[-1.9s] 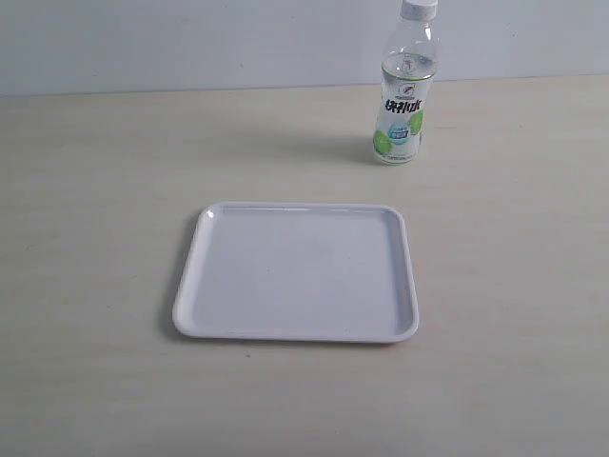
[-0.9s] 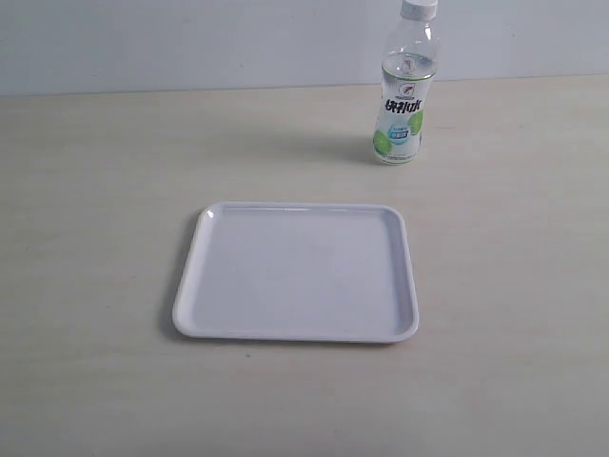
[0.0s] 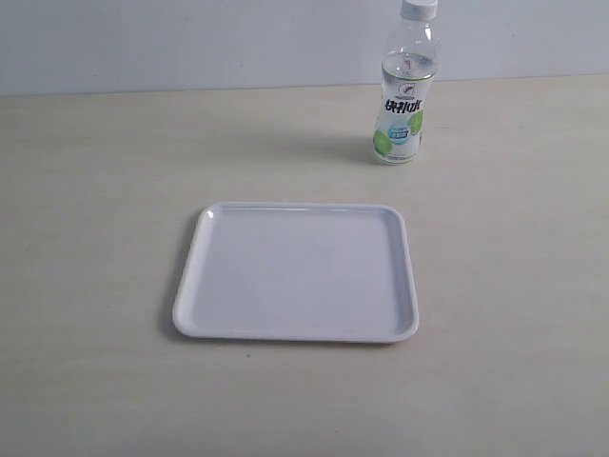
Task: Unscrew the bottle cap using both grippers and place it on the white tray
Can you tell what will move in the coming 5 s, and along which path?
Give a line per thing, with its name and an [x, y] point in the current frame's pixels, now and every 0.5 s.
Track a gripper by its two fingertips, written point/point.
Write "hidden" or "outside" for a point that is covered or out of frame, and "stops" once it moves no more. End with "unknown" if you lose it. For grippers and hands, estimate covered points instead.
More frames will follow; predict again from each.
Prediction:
clear plastic bottle with green and white label: [406, 89] [406, 89] [406, 89] [406, 89] [406, 89] [406, 89] [406, 89] [406, 89] [405, 89] [397, 91] [377, 96]
white bottle cap: [419, 9] [419, 9] [419, 9] [419, 9] [419, 9] [419, 9] [419, 9] [419, 9] [417, 9] [406, 12] [378, 19]
robot's right gripper: outside outside outside outside [483, 76]/[484, 76] [402, 150]/[445, 117] [386, 138]/[444, 119] [368, 126]/[422, 109] [356, 118]/[408, 101] [368, 119]/[404, 106] [353, 130]/[386, 106]

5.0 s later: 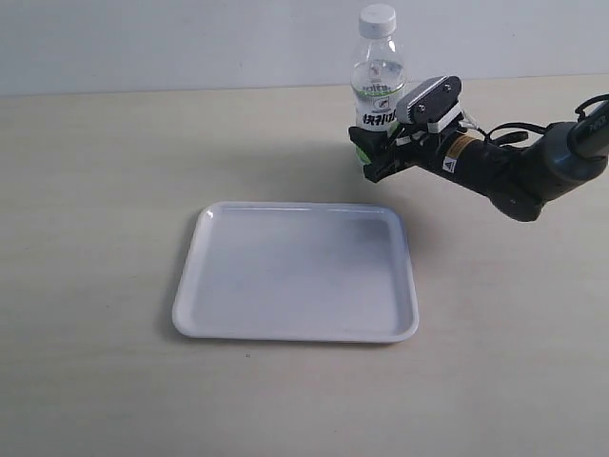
clear plastic bottle with green and white label: [377, 96] [366, 98] [373, 96] [375, 97] [375, 98] [373, 101] [370, 104] stops
white bottle cap: [378, 19] [359, 26] [359, 17] [364, 18] [366, 20] [363, 28] [357, 34] [354, 40] stops
robot's left gripper: outside outside outside outside outside [212, 13]/[259, 35] [278, 13]/[324, 25] outside/[388, 24] [331, 19]/[375, 46] [332, 23]/[375, 50] [336, 26]/[374, 48]
robot's right gripper: [353, 130]/[386, 106] [345, 139]/[374, 111] [356, 140]/[386, 116] [357, 143]/[387, 118] [357, 144]/[387, 118] [355, 149]/[382, 120] [354, 152]/[379, 119] stops

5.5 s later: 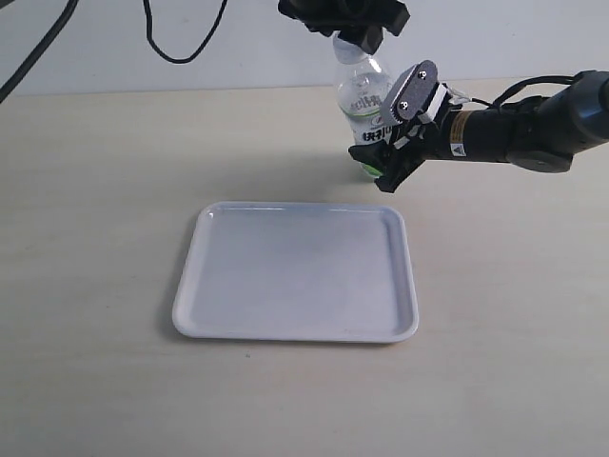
robot's left gripper: [332, 28]/[375, 48] [332, 42]/[373, 59] [336, 37]/[377, 53] [338, 36]/[379, 51] [336, 37]/[372, 50] [330, 46]/[370, 45] [316, 37]/[373, 38] [316, 33]/[375, 34] [321, 34]/[374, 35] stops

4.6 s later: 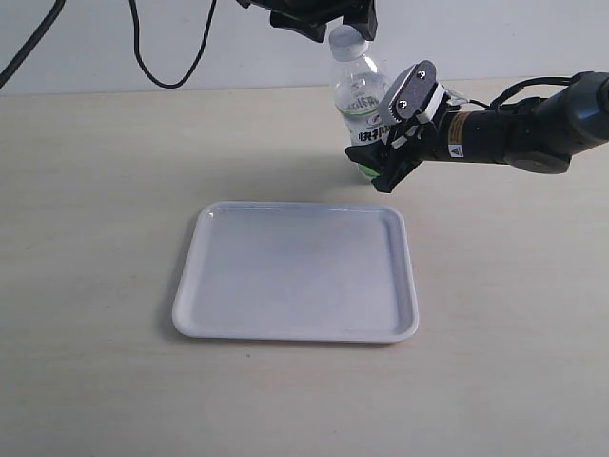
white bottle cap: [348, 42] [346, 43] [345, 42] [343, 41] [347, 40] [362, 38] stops
robot's left gripper: [322, 33]/[373, 34] [323, 35]/[370, 36] [326, 39]/[366, 39] [324, 49]/[364, 35] [329, 54]/[363, 26] [309, 65]/[388, 22] [312, 27]/[397, 26] [344, 11]/[401, 35] [337, 28]/[392, 53] [340, 34]/[385, 55] [340, 25]/[385, 46]

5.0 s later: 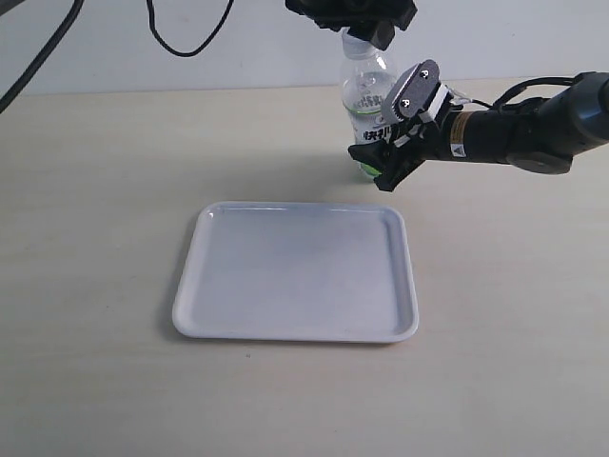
white bottle cap: [362, 38] [362, 38] [362, 38] [362, 38] [358, 39] [353, 39] [345, 38] [349, 36] stops
robot's left gripper: [340, 25]/[385, 46] [340, 25]/[385, 46] [340, 25]/[385, 45] [340, 26]/[385, 46] [343, 30]/[378, 44] [335, 40]/[375, 41] [326, 45]/[367, 32] [316, 34]/[393, 20] [324, 15]/[387, 38] [326, 16]/[381, 49] [324, 20]/[374, 46]

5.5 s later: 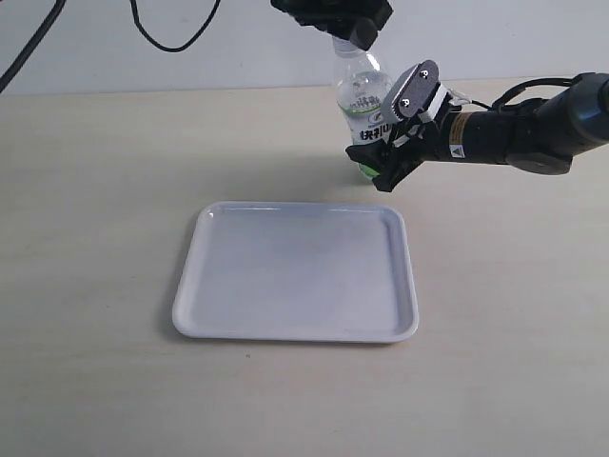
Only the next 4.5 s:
robot's left gripper: [328, 22]/[370, 44] [336, 28]/[369, 43] [333, 33]/[371, 39] [327, 39]/[367, 31] [329, 44]/[368, 26] [321, 46]/[383, 26] [320, 25]/[387, 38] [329, 15]/[381, 33] [325, 25]/[376, 43] [332, 28]/[368, 41]

